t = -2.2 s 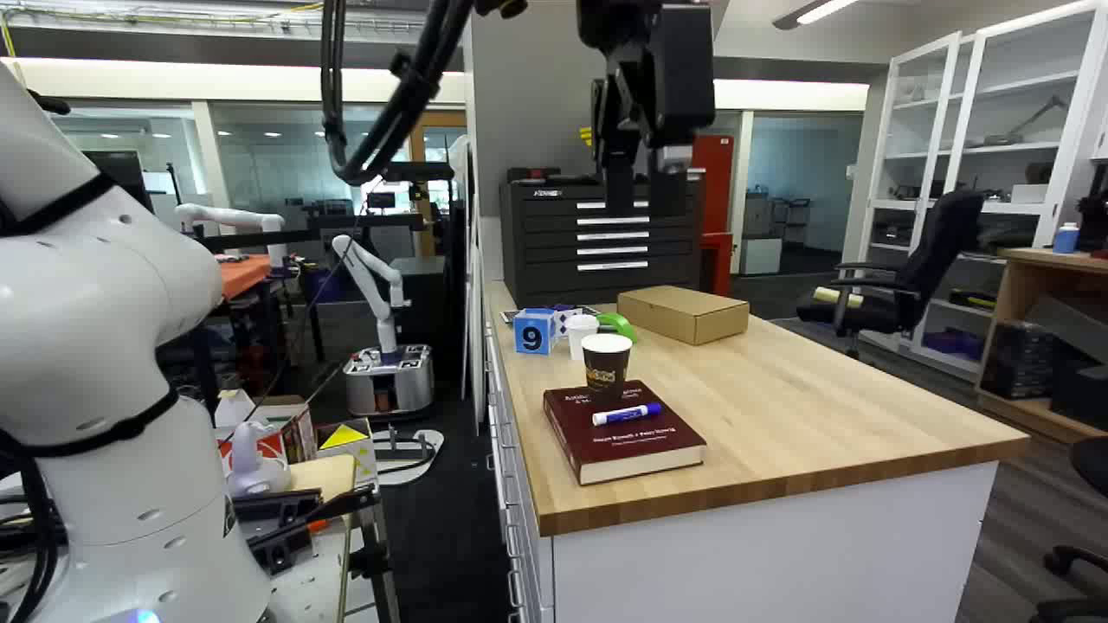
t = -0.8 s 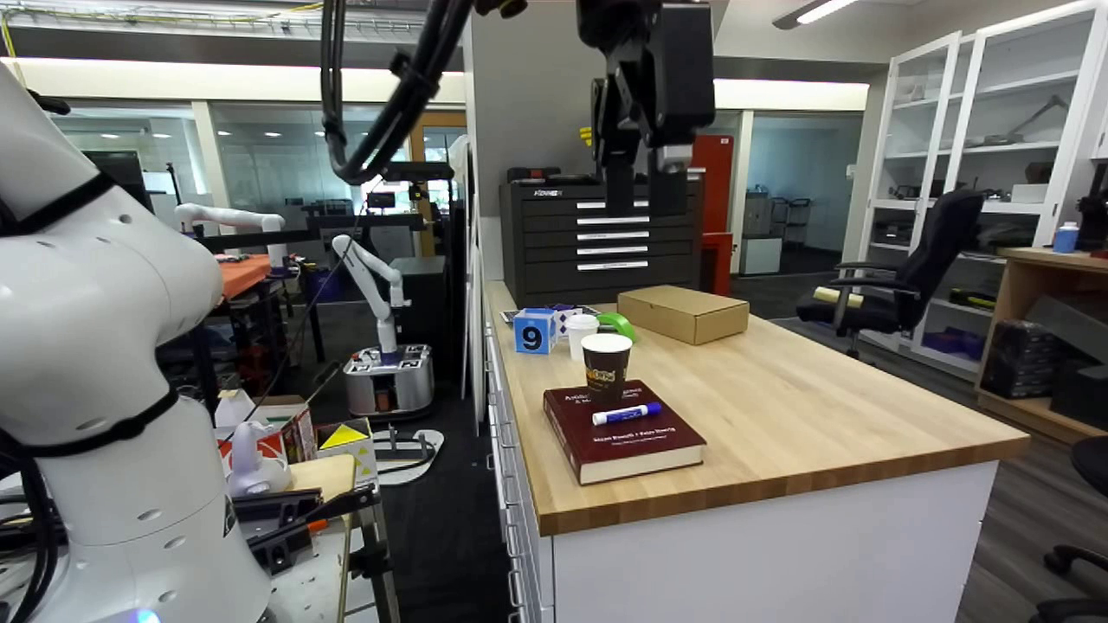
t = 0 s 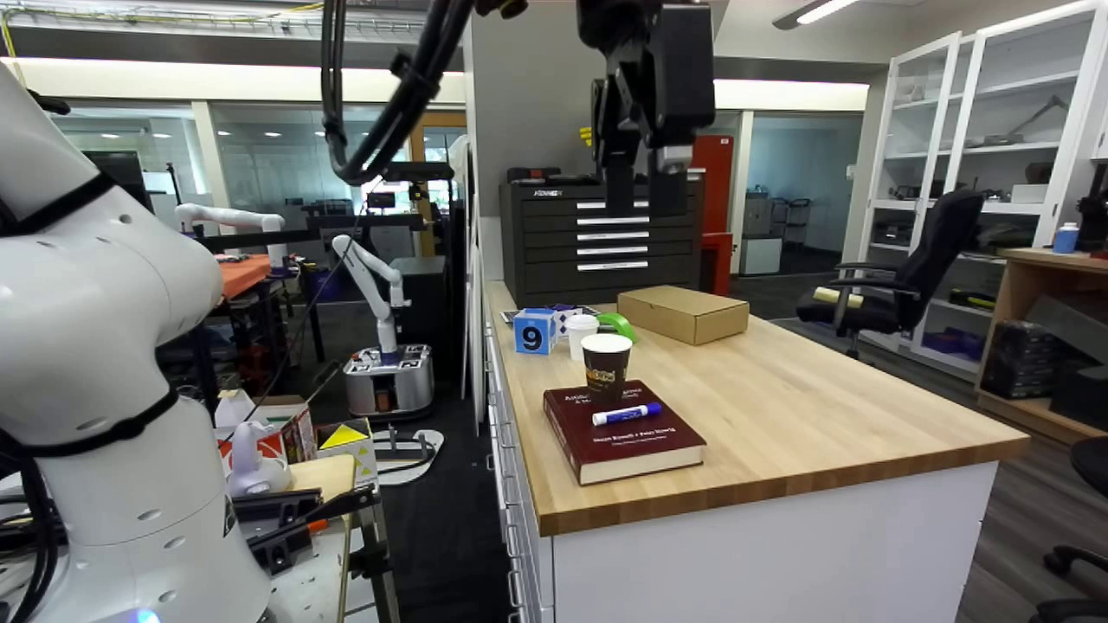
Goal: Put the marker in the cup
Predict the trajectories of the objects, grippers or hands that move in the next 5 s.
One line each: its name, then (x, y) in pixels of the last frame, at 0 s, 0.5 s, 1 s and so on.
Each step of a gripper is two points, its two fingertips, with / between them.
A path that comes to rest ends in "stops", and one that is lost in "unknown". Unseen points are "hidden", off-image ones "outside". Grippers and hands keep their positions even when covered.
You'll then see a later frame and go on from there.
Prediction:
gripper: (668, 216)/(623, 218) (665, 220)/(620, 222) (658, 234)/(615, 233) (641, 254)/(610, 247) (633, 280)/(615, 265) (630, 293)/(615, 276) (630, 293)/(614, 276) (624, 304)/(608, 286) (626, 330)/(606, 311) (630, 358)/(611, 337) (623, 371)/(604, 350)

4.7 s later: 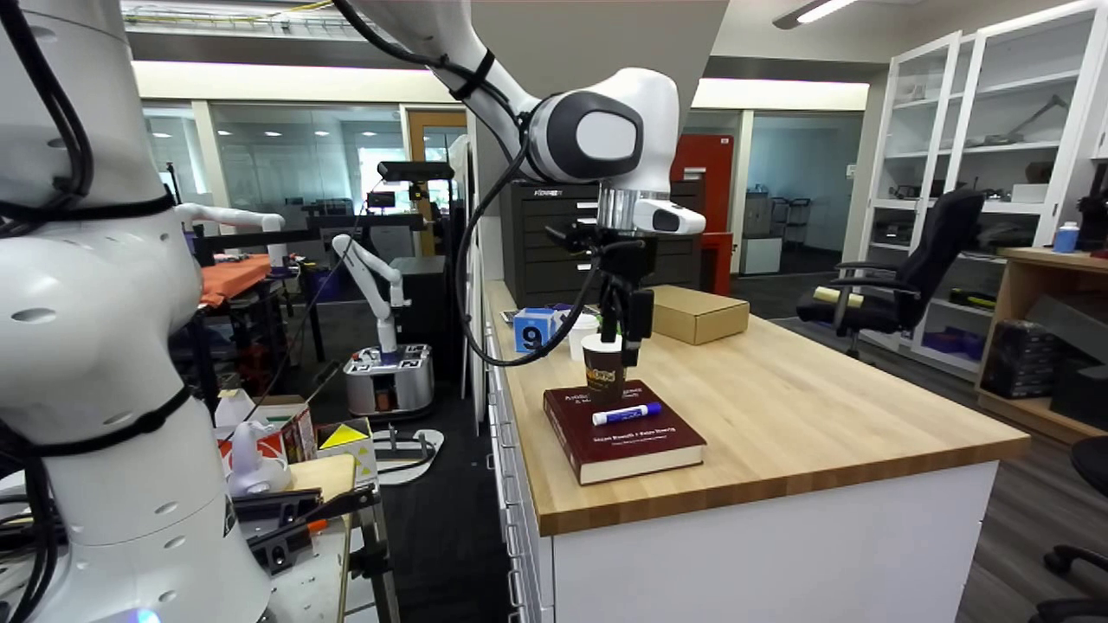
gripper: (629, 365)/(609, 344) (621, 374)/(601, 353) (621, 374)/(601, 353) (614, 386)/(595, 364) (609, 394)/(589, 372) (609, 404)/(589, 381) (609, 414)/(586, 392) (613, 421)/(590, 398) (625, 423)/(601, 399) (645, 410)/(620, 387) (669, 408)/(640, 387)

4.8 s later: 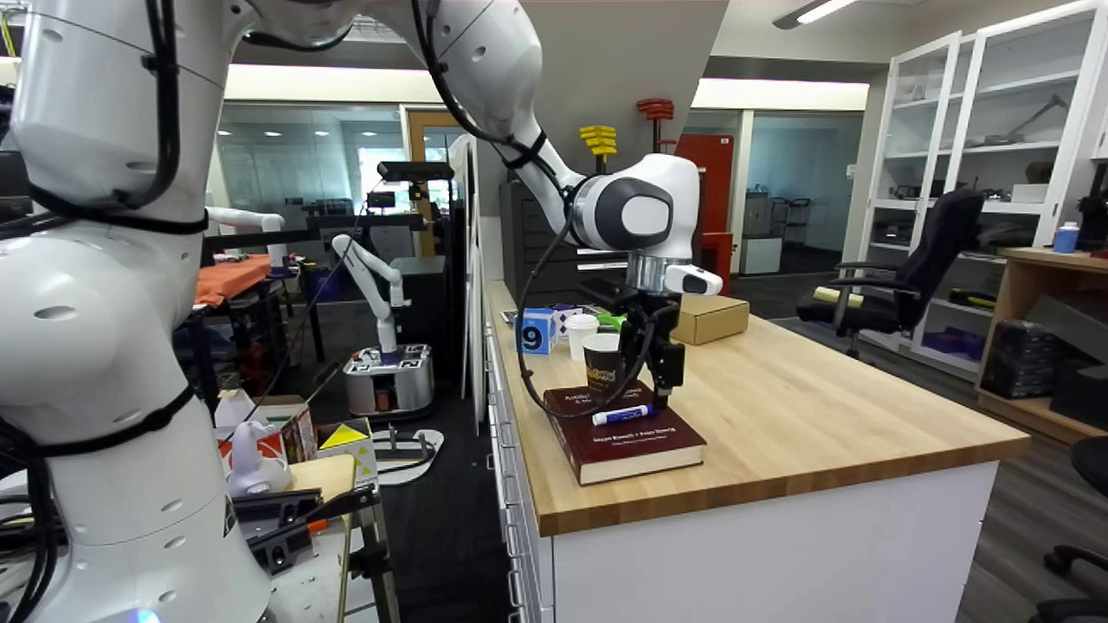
blue and white marker: (627, 414) (627, 414) (627, 414) (627, 414) (627, 414) (628, 405) (631, 386) (635, 367) (634, 335) (631, 304) (618, 296)
gripper: (658, 409)/(631, 387) (680, 404)/(650, 384) (670, 404)/(642, 384) (658, 412)/(631, 391) (650, 425)/(626, 405) (642, 423)/(632, 414) (641, 413)/(636, 408) (646, 376)/(640, 372) (655, 331)/(648, 329) (644, 306)/(637, 304) (631, 294)/(625, 293)

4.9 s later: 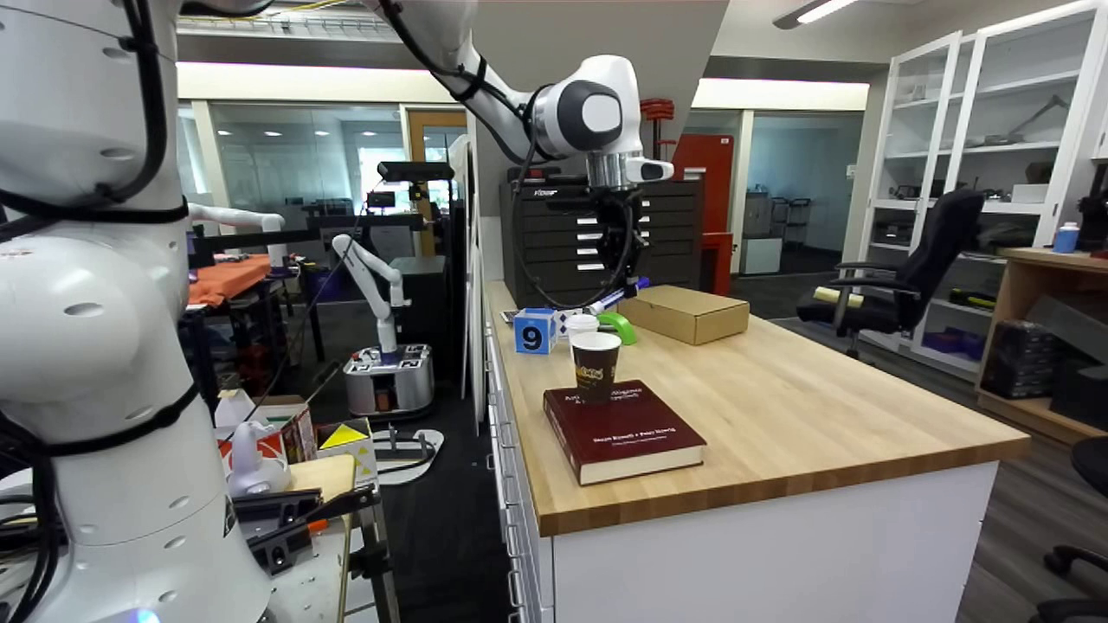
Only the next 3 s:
blue and white marker: (618, 296) (616, 297) (613, 298) (611, 300) (613, 313) (608, 339) (594, 360)
gripper: (631, 297)/(625, 295) (636, 288)/(630, 286) (635, 301)/(629, 299) (622, 298)/(616, 295) (625, 311)/(619, 309) (621, 318)/(611, 313) (612, 304)/(586, 294)

